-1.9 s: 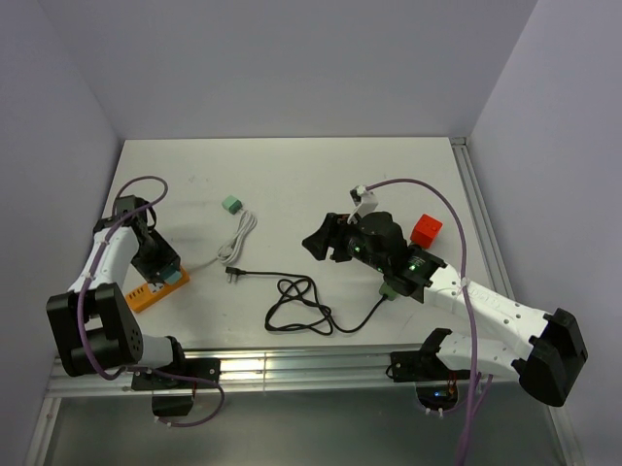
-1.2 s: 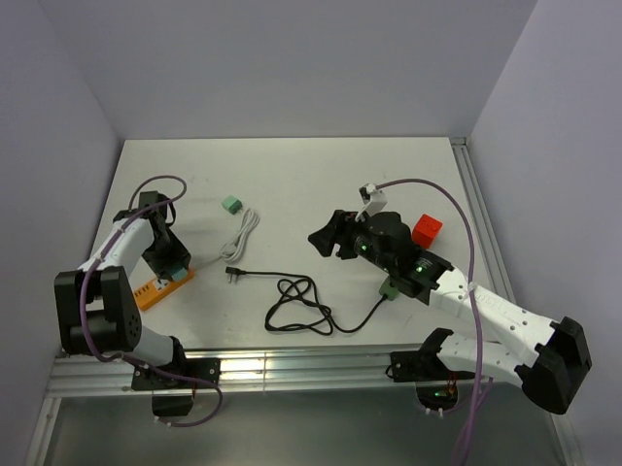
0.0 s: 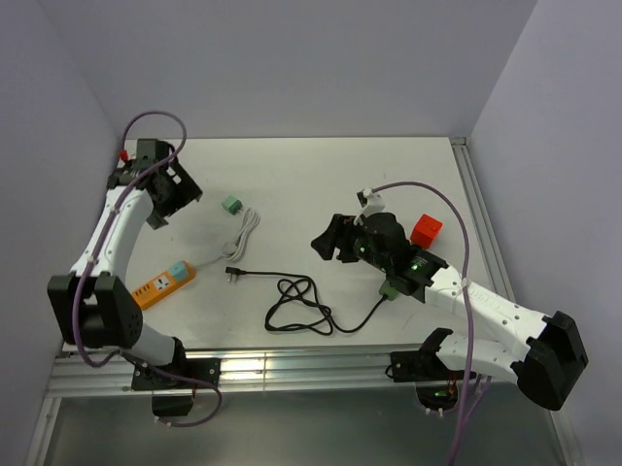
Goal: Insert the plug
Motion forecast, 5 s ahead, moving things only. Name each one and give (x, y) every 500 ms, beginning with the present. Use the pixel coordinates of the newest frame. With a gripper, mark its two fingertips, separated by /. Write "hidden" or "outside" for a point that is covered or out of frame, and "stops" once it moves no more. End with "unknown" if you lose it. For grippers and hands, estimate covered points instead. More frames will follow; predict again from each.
green plug adapter: (231, 205) (231, 205) (232, 205) (233, 206) (242, 207) (247, 223) (245, 234) (242, 236) (240, 238) (245, 244) (260, 253)
robot's left gripper: (168, 221)/(196, 200) (209, 211)/(230, 189) (224, 218)/(241, 197) (230, 208)/(237, 199) (240, 207)/(247, 195) (243, 229)/(246, 216) (240, 240)/(241, 226) (237, 242)/(239, 229) (235, 244)/(236, 231) (240, 248)/(242, 235) (246, 260)/(251, 237)
robot's right gripper: (313, 242)/(334, 242) (326, 241)/(348, 242) (331, 244)/(353, 245) (330, 245)/(353, 246) (301, 243)/(323, 240) (251, 258)/(276, 250) (240, 250)/(261, 244) (229, 243)/(248, 237) (229, 242)/(247, 237) (231, 244)/(248, 239) (245, 251)/(254, 247)

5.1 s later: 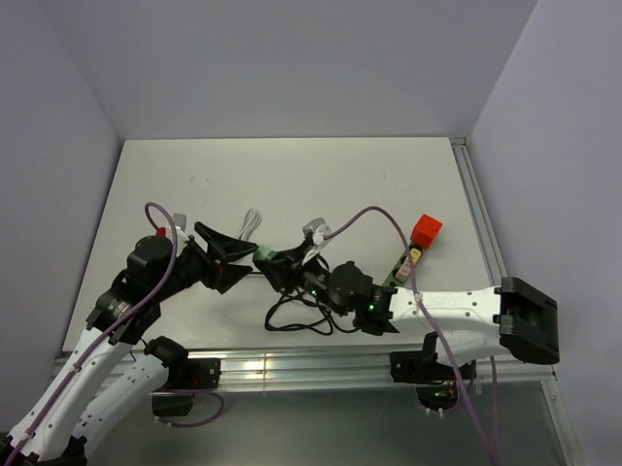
green plug adapter: (264, 255) (275, 262) (269, 278) (274, 278) (274, 281) (274, 282) (234, 244) hidden (157, 270) (160, 275) (157, 280)
robot's left gripper: (250, 267)/(256, 245) (263, 275)/(266, 258) (267, 280)/(269, 267) (270, 287)/(271, 273) (271, 287)/(271, 274) (270, 285)/(271, 274) (219, 247)/(231, 239) (140, 262)/(156, 252) (144, 282)/(158, 271) (155, 279)/(167, 268) (148, 282)/(160, 271)
robot's right gripper: (257, 259)/(265, 253) (264, 270)/(268, 261) (263, 283)/(266, 273) (267, 286)/(269, 276) (267, 287)/(269, 277) (267, 296)/(274, 265) (305, 254)/(327, 246) (306, 274)/(328, 266) (305, 291)/(326, 278) stops

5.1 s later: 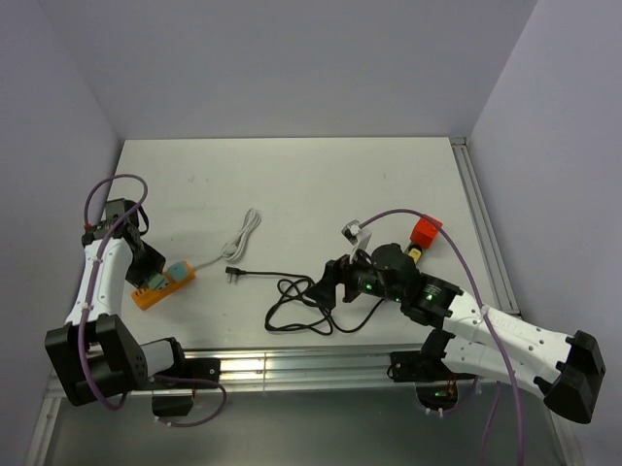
green plug adapter: (156, 281) (159, 282) (160, 282) (160, 281) (159, 281) (160, 281) (163, 282) (165, 288) (168, 282) (175, 245) (160, 220)
robot's left gripper: (147, 285)/(158, 273) (151, 286)/(162, 275) (152, 286)/(163, 275) (151, 284)/(162, 273) (151, 284)/(163, 273) (152, 285)/(164, 274) (154, 284)/(166, 274) (167, 301)/(178, 290) (161, 299)/(171, 286) (183, 260)/(194, 249) (160, 239)/(170, 227)
robot's right gripper: (306, 292)/(327, 277) (306, 291)/(327, 277) (307, 291)/(328, 276) (307, 291)/(328, 276) (307, 291)/(328, 276) (308, 290)/(328, 276) (311, 288)/(331, 274) (315, 285)/(335, 273) (314, 286)/(334, 274) (294, 272)/(314, 262) (243, 239)/(267, 240)

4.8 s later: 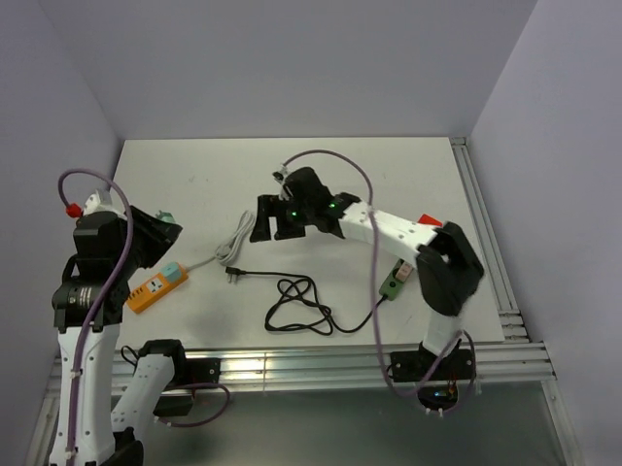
orange power strip: (157, 289) (157, 289) (157, 289) (162, 286) (207, 259) (224, 249) stops
light blue plug adapter: (171, 273) (171, 273) (171, 273) (176, 270) (222, 245) (240, 235) stops
green plug adapter: (165, 219) (149, 221) (150, 223) (156, 223) (186, 223) (218, 235) (244, 248) (265, 258) (276, 271) (269, 259) hidden
bundled white cord: (235, 238) (235, 238) (234, 238) (240, 236) (282, 214) (296, 206) stops
robot's left gripper: (167, 238)/(178, 227) (151, 240)/(162, 228) (151, 240)/(163, 229) (154, 240)/(166, 229) (183, 236)/(195, 226) (209, 250)/(219, 241) (243, 260)/(247, 251) (268, 278)/(268, 270) (272, 285)/(272, 277) (269, 270)/(271, 261) (259, 261)/(266, 254)
robot's right gripper: (251, 240)/(274, 238) (221, 242)/(246, 244) (224, 242)/(245, 245) (234, 239)/(234, 239) (291, 212)/(292, 212) (297, 208)/(313, 212) (274, 256)/(286, 247) (270, 272)/(269, 248) (269, 285)/(265, 273) (259, 273)/(259, 262) (246, 272)/(256, 259)

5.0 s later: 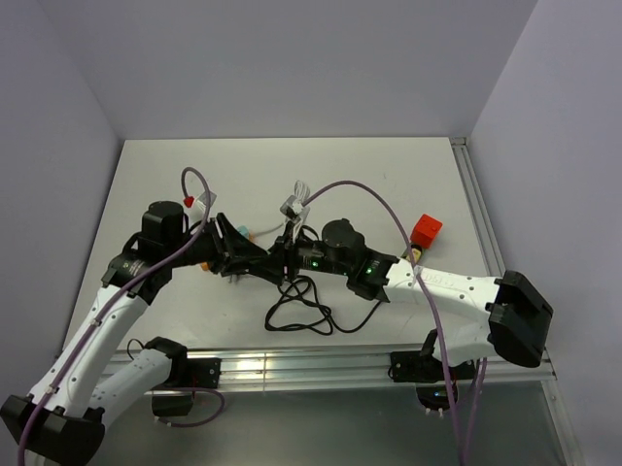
green plug adapter: hidden (228, 249) (208, 255) hidden hidden (223, 244) (225, 244) (224, 245) (224, 245) hidden hidden
robot's left gripper: (259, 261)/(266, 254) (219, 248)/(232, 242) (197, 255)/(211, 247) (197, 258)/(211, 250) (204, 251)/(217, 243) (212, 245)/(225, 238) (215, 243)/(227, 235) (212, 246)/(225, 239) (212, 245)/(224, 237) (213, 244)/(225, 237) (220, 250)/(233, 243)
robot's right gripper: (248, 270)/(255, 260) (283, 252)/(302, 241) (304, 262)/(324, 252) (305, 266)/(323, 257) (302, 268)/(321, 259) stops

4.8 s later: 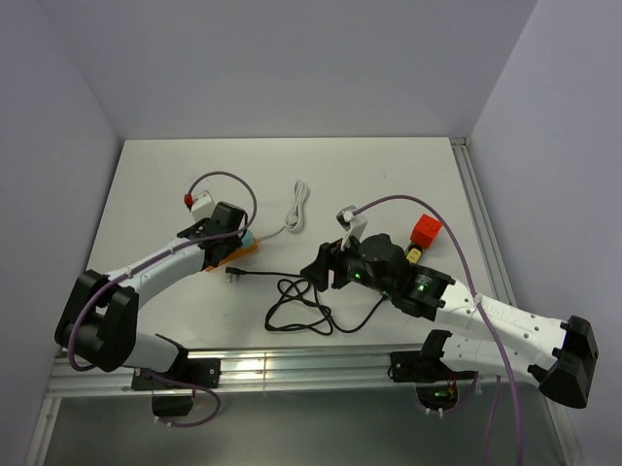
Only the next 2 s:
robot's right gripper: (301, 271)/(319, 261) (303, 272)/(320, 262) (303, 273)/(320, 265) (303, 273)/(329, 262) (313, 274)/(341, 269)

